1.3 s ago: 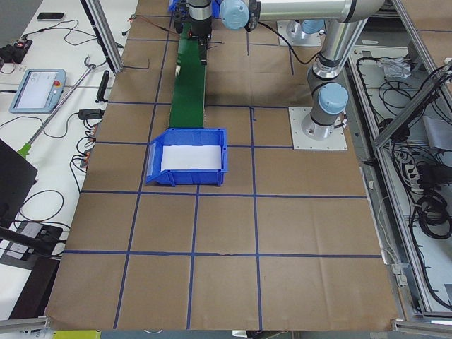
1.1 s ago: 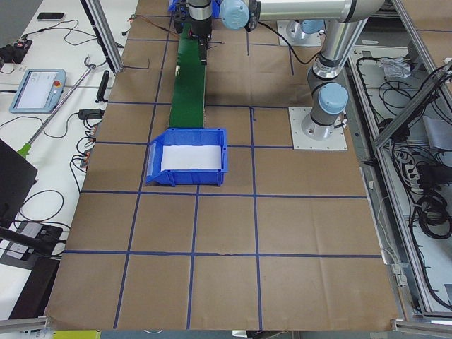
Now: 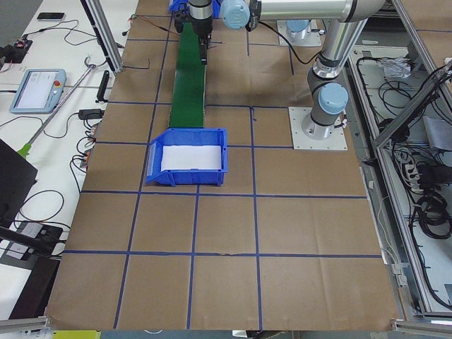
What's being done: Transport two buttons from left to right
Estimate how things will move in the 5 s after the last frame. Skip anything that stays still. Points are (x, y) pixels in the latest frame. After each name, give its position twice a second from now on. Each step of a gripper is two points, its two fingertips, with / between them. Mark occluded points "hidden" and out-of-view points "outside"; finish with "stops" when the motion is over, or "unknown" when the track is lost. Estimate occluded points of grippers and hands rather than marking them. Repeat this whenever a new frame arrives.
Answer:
robot's right gripper: outside outside outside (187, 0)/outside (189, 1)/outside (188, 0)/outside outside outside outside outside outside

